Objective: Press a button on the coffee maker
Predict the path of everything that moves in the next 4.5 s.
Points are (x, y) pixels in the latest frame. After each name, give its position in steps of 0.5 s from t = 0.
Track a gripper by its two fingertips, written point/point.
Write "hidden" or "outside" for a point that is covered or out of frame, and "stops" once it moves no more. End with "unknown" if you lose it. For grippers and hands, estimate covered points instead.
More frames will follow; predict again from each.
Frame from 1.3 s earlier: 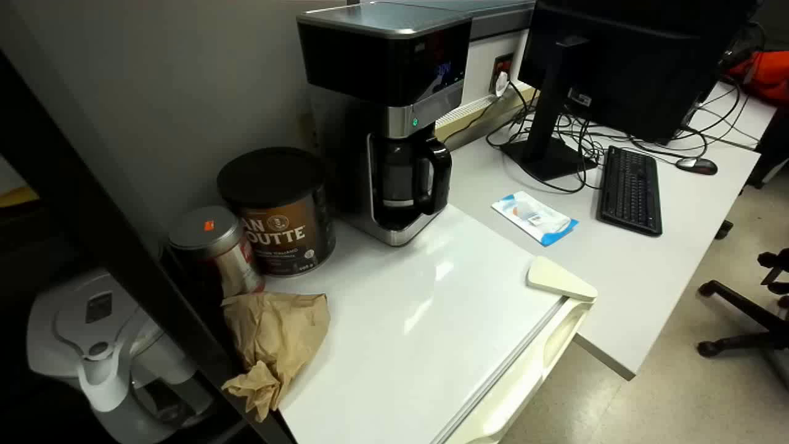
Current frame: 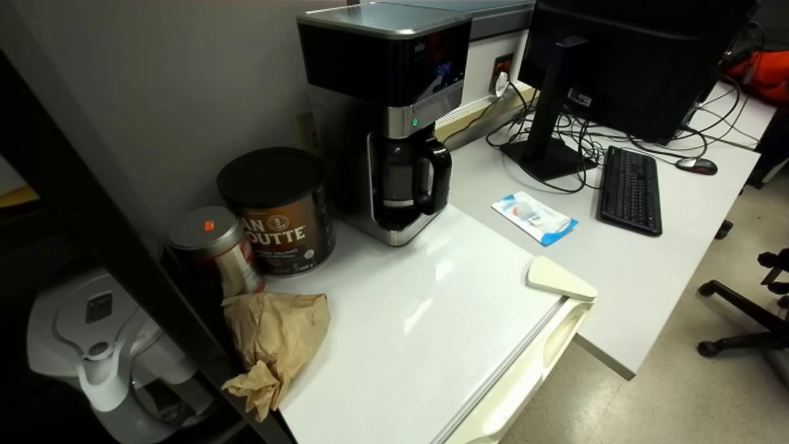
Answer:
gripper: outside (702, 31)/(692, 42) (610, 51)/(609, 51) (550, 70)/(550, 70) (506, 77)/(506, 77) (481, 87)/(481, 87) (468, 87)/(468, 87) (467, 91)/(466, 91) (474, 89)/(473, 89) (522, 96)/(522, 96)

